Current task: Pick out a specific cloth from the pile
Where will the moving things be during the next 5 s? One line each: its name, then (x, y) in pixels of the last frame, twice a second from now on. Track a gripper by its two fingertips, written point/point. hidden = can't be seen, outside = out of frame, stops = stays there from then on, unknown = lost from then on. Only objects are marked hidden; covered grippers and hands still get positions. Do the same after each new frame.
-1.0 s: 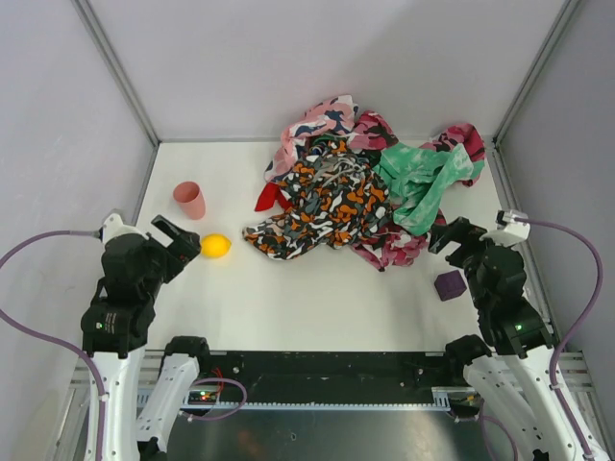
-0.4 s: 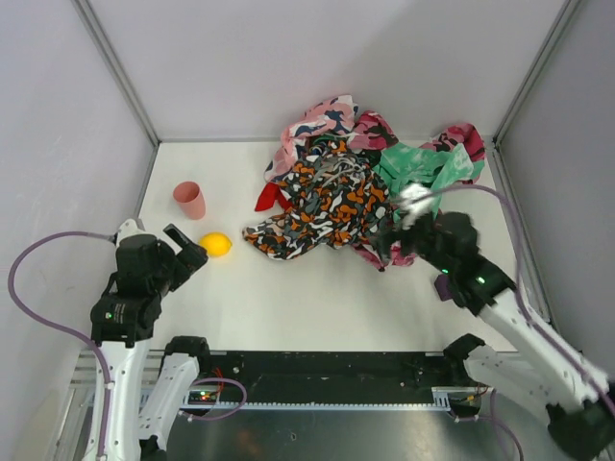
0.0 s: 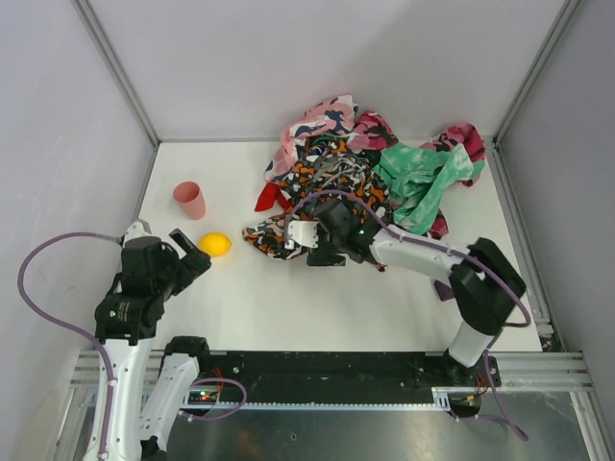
red cloth: (296, 196) (296, 196) (296, 196) (296, 196) (296, 196) (300, 195) (304, 202) (267, 208) (280, 178) (283, 229) (283, 276)
orange and black camouflage cloth: (325, 202) (328, 191) (357, 159) (366, 160) (366, 164) stops
green cloth: (423, 181) (424, 181) (424, 186) (424, 194) (426, 199) (436, 194) stops
blue and white cloth: hidden hidden (342, 189) (336, 186) (335, 185) (335, 185) (335, 185) (330, 187) stops
left gripper: (175, 232)/(201, 258) (179, 233)/(205, 260) (187, 226)/(214, 254) (236, 196)/(256, 227) (274, 174)/(286, 200) (290, 171)/(299, 189) (286, 196)/(291, 204) (276, 164)/(275, 170) (292, 137)/(289, 142) (297, 182)/(294, 188) (309, 222)/(309, 240)
right gripper: (311, 261)/(339, 261) (322, 213)/(334, 210) (389, 134)/(392, 128) (413, 146)/(415, 133) (416, 165)/(420, 136) (463, 166)/(472, 128) (470, 170)/(481, 127) (449, 167)/(465, 125) (438, 186)/(453, 149) (434, 211)/(444, 179) (426, 231)/(437, 198)

